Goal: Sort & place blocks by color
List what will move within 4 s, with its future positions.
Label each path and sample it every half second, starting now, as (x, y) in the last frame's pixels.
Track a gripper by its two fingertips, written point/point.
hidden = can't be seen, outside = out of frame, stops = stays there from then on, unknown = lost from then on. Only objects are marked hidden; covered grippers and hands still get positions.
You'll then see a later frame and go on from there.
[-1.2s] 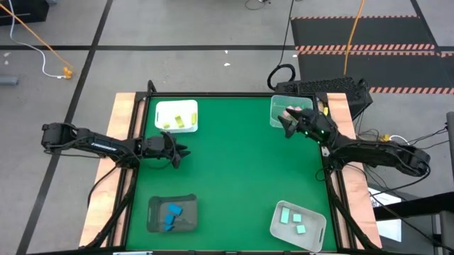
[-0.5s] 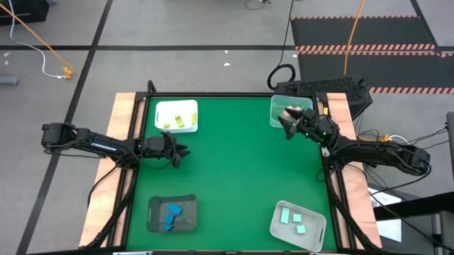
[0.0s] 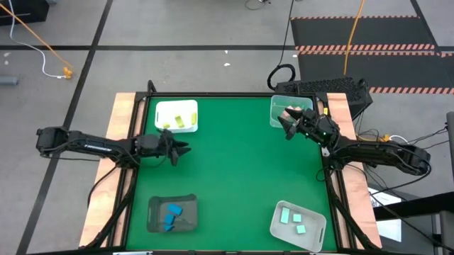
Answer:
robot's right gripper: (278, 118)/(285, 111) (278, 118)/(285, 111) (278, 118)/(285, 110) (293, 112)/(298, 103) (306, 119)/(307, 107) (317, 122)/(316, 109) stops

